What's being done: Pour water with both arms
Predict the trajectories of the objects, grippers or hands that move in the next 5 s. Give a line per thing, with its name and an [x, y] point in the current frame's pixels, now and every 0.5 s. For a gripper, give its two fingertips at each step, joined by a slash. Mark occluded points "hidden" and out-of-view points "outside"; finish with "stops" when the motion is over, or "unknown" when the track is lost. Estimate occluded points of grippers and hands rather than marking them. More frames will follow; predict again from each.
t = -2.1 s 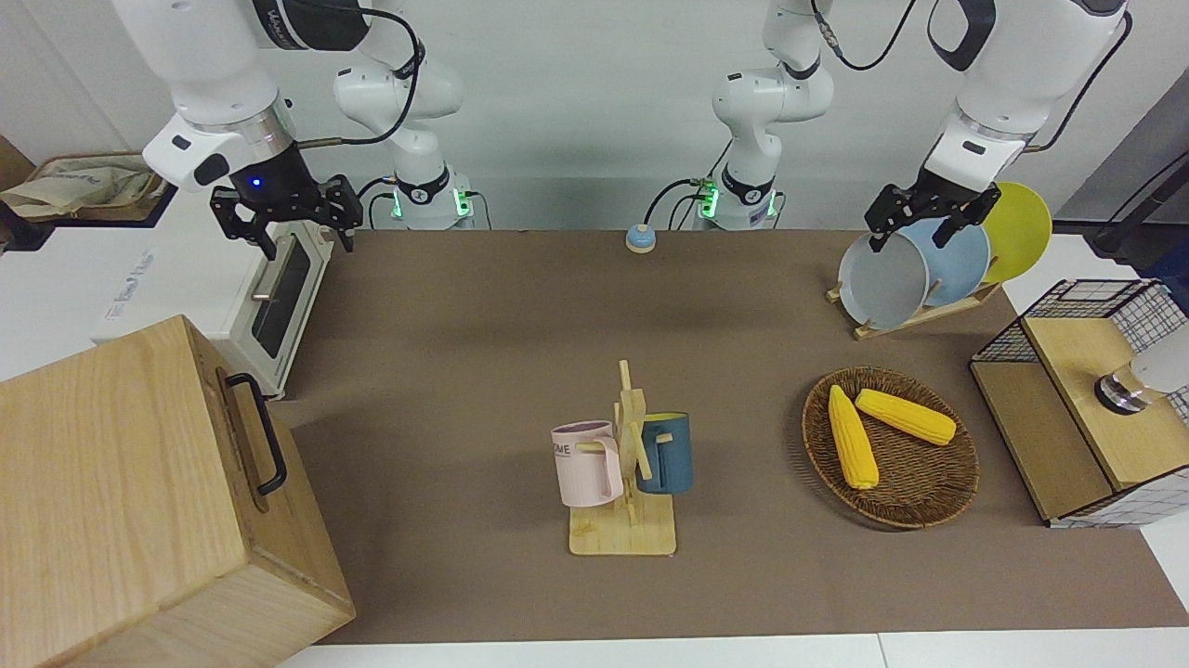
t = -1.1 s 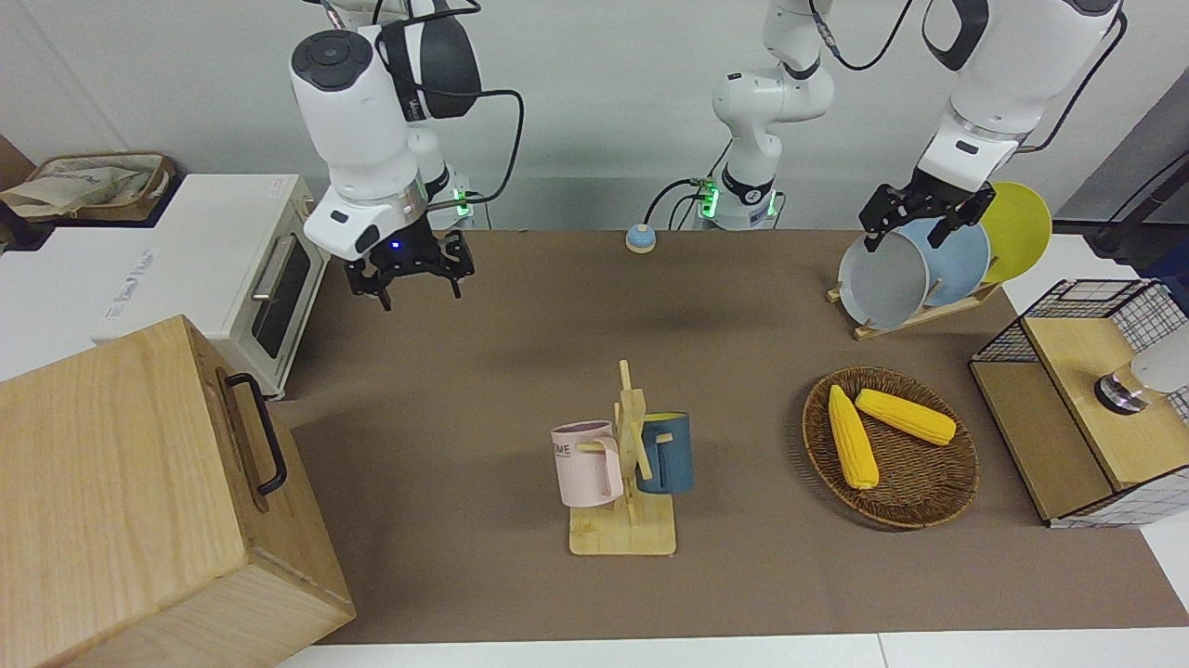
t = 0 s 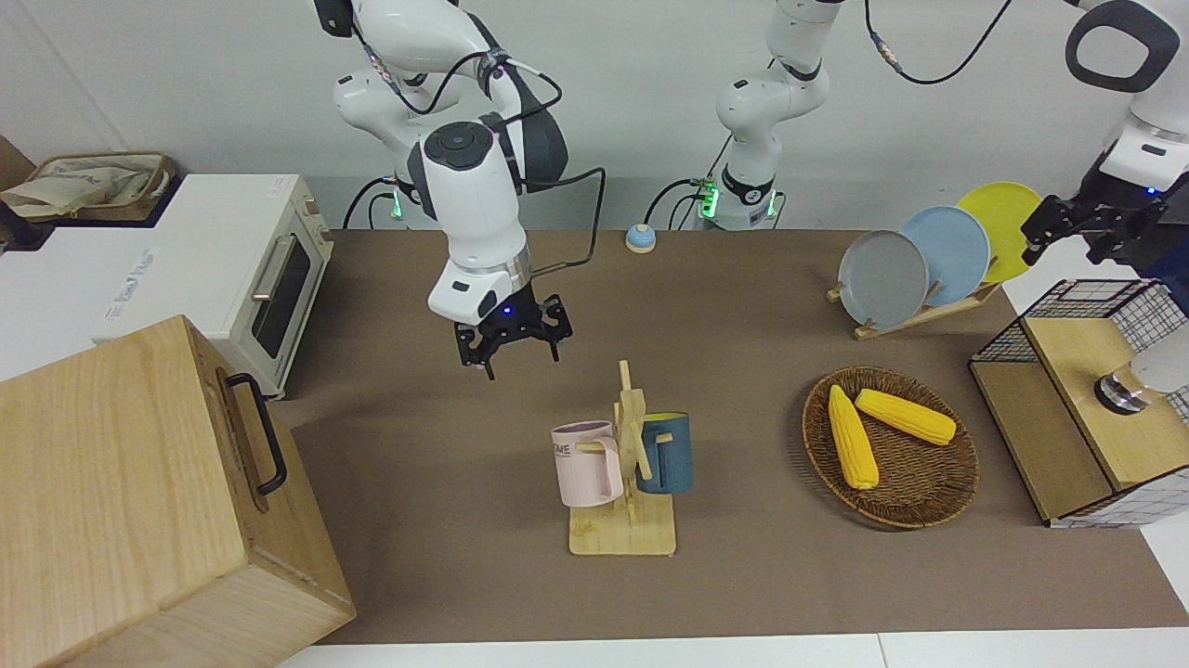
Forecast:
pink mug: [587, 464] [587, 464] [587, 464] [587, 464] [589, 466] [584, 467] [582, 469] [557, 465] [528, 461] [506, 454] [568, 412]
white bottle with silver cap: [1157, 367] [1157, 367] [1157, 367] [1157, 367] [1157, 367] [1157, 367] [1157, 367] [1136, 341] [1112, 310] [1082, 281] [983, 262]
left gripper: [492, 379]/[557, 360] [503, 410]/[568, 390] [515, 440]/[578, 417] [536, 447]/[566, 435] [544, 447]/[552, 442] [539, 451]/[547, 445] [537, 453]/[545, 447] [513, 447]/[521, 441] [486, 440]/[493, 435] [466, 431]/[473, 426] [537, 390]/[545, 386]
right gripper: [1027, 262]/[1092, 262] [1085, 284]/[1146, 286] [1137, 312]/[1187, 317] [1150, 348]/[1187, 350] [1148, 360]/[1185, 362] [1139, 369]/[1182, 369] [1142, 377]/[1183, 374] [1113, 356]/[1158, 351] [1078, 329]/[1128, 323] [1040, 302]/[1094, 295] [948, 275]/[1001, 271]

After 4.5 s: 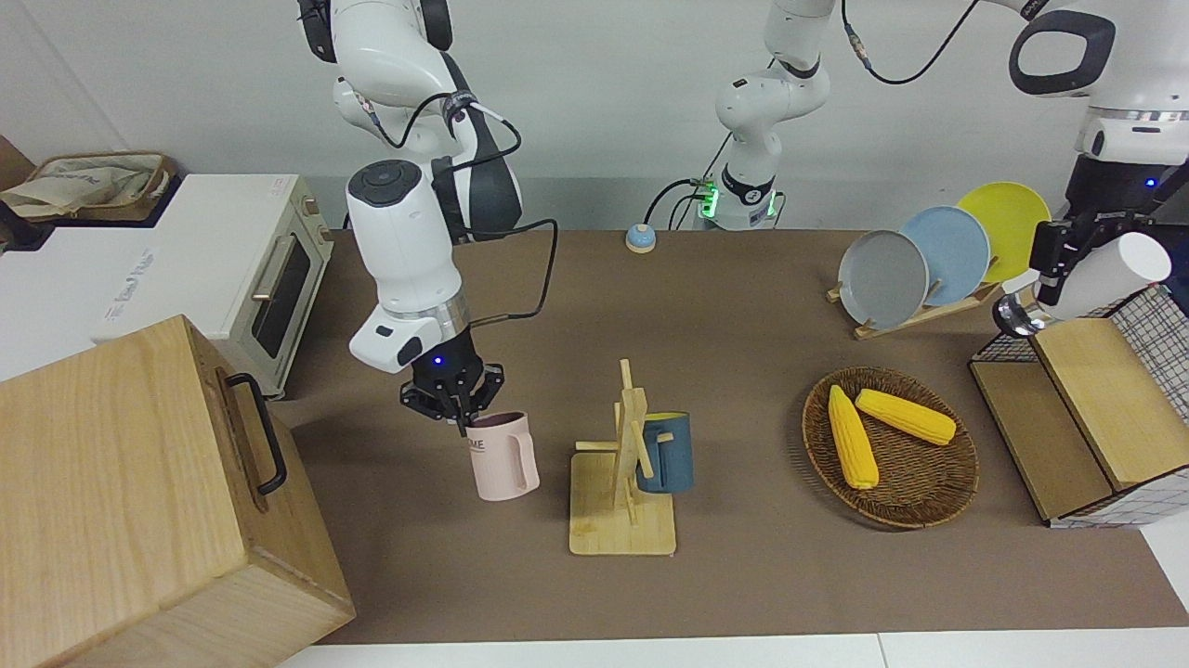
pink mug: [502, 456] [564, 415] [626, 373] [672, 347] [688, 354] [704, 360] [713, 364] stops
white bottle with silver cap: [1089, 282] [990, 263] [891, 244] [822, 233] [814, 234] [806, 236] [790, 242] [764, 253] [737, 264] [731, 275] [732, 287]
left gripper: [461, 434]/[468, 429] [532, 393]/[540, 388] [604, 352]/[612, 348] [650, 323]/[663, 320] [644, 318]/[674, 318] [637, 313]/[685, 315] [584, 301]/[644, 304] [459, 278]/[525, 280] [334, 255]/[407, 257] [297, 247]/[371, 249] [292, 245]/[365, 247]
right gripper: [1046, 304]/[1100, 297] [954, 277]/[1007, 273] [862, 250]/[915, 248] [798, 233]/[850, 233] [790, 234]/[843, 234] [781, 236]/[835, 236] [767, 242]/[820, 242] [741, 252]/[795, 253] [716, 263]/[770, 264] [710, 273]/[763, 274] [710, 283]/[762, 284]

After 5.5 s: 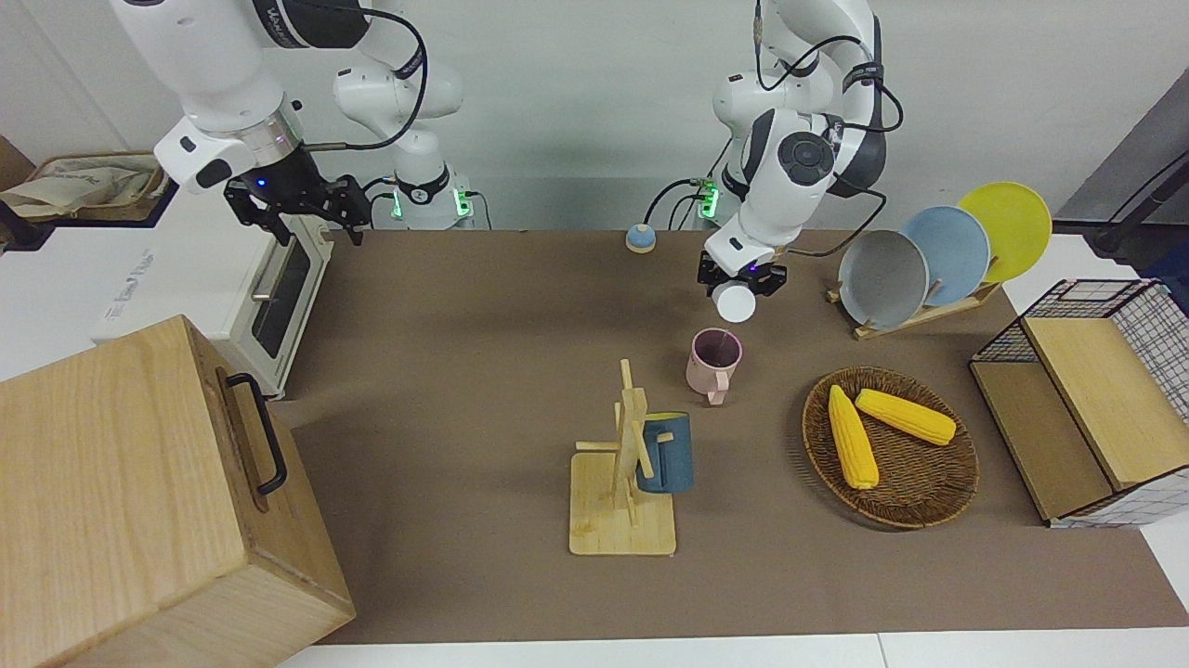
white bottle with silver cap: [734, 299] [730, 294] [730, 293] [730, 293] [730, 293] [731, 293] [732, 291] [733, 290] [750, 287] [807, 287] [924, 269]
right gripper: [710, 293]/[762, 295] [706, 286]/[758, 288] [706, 286]/[758, 288] [706, 286]/[758, 288] [707, 286]/[759, 288] [708, 287]/[760, 288] [707, 289]/[761, 288] [706, 291]/[761, 288] [723, 291]/[777, 288] [779, 295]/[833, 289] [893, 284]/[948, 274]

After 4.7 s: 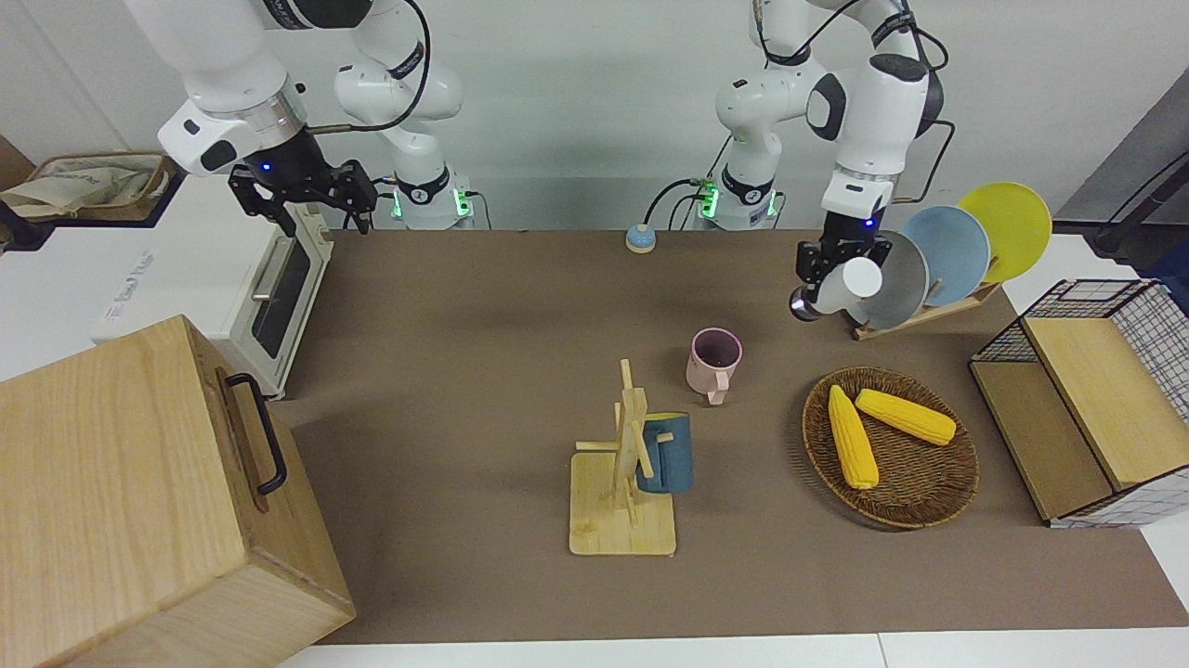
white bottle with silver cap: [838, 288] [966, 260] [1081, 251] [1138, 274] [1158, 311] [1165, 337] [1164, 349] [1162, 354] stops
right gripper: [810, 297]/[864, 289] [934, 278]/[989, 266] [1044, 272]/[1100, 261] [1107, 291]/[1158, 283] [1144, 320]/[1184, 315] [1152, 344]/[1187, 340] [1151, 356]/[1187, 353] [1147, 363]/[1186, 360] [1145, 364]/[1185, 362] [1141, 359]/[1184, 357] [1132, 334]/[1182, 332]

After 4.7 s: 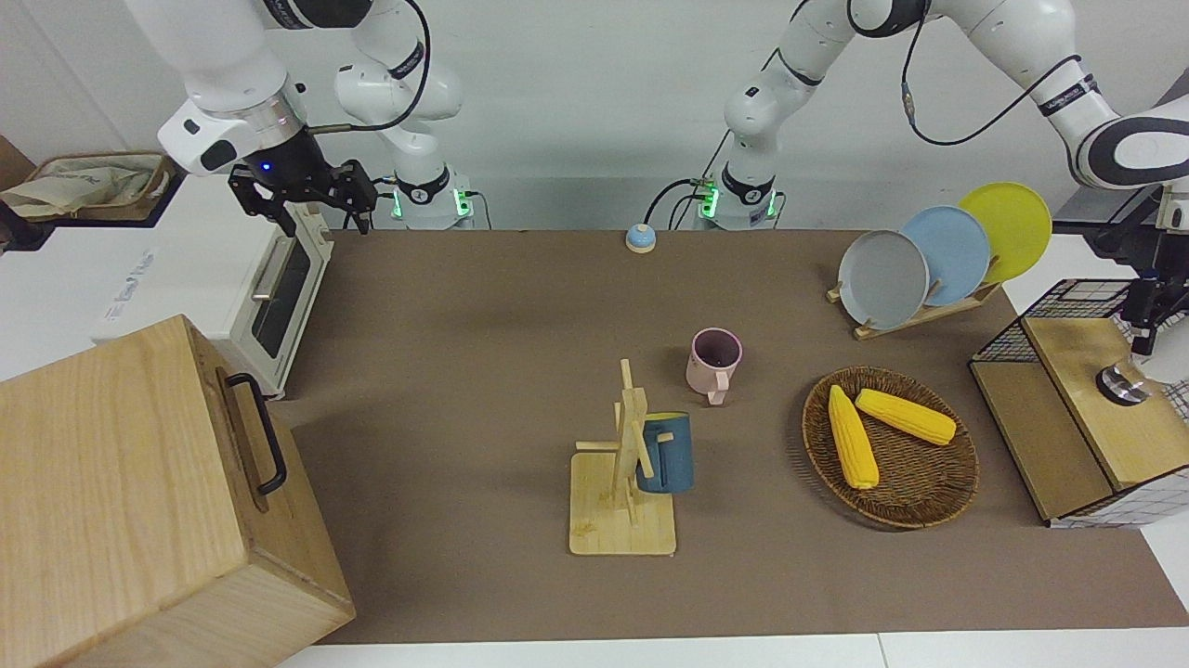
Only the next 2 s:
right gripper: [1139, 356]/[1183, 354] [1127, 322]/[1180, 320] [1095, 280]/[1155, 284] [1050, 259]/[1115, 263] [969, 256]/[1038, 258]

